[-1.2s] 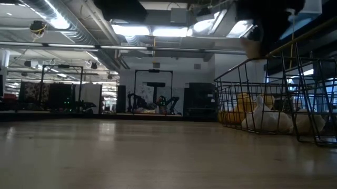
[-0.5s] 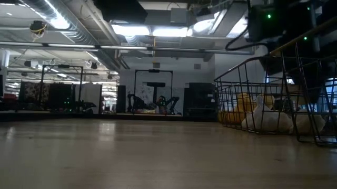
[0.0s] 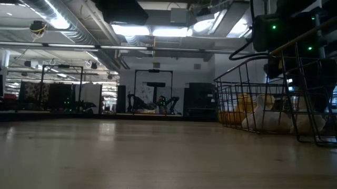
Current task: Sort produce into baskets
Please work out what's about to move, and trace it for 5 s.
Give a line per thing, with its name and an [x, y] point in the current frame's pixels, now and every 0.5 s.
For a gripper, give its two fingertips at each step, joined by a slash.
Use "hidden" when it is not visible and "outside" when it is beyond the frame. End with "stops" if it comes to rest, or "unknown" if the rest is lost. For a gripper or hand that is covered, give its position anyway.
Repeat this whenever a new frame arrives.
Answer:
pale garlic bulb: [305, 106] [313, 120] stops
robot's left gripper: [146, 24]/[148, 19] [146, 23]/[148, 18] [150, 14]/[150, 12] [146, 11]/[146, 11] [125, 13]/[125, 13] [107, 21]/[107, 21] [97, 19]/[96, 18] [90, 33]/[90, 33] [86, 41]/[86, 41] [87, 43]/[86, 43] [88, 47]/[87, 47]
robot's right gripper: [319, 113]/[312, 109] [301, 89]/[296, 87] [254, 47]/[252, 50] [253, 28]/[253, 29] [263, 17]/[263, 18] [266, 23]/[266, 24] [262, 39]/[262, 40] [261, 50]/[260, 51] [259, 56]/[259, 56] [265, 50]/[265, 51] [265, 51]/[264, 52]

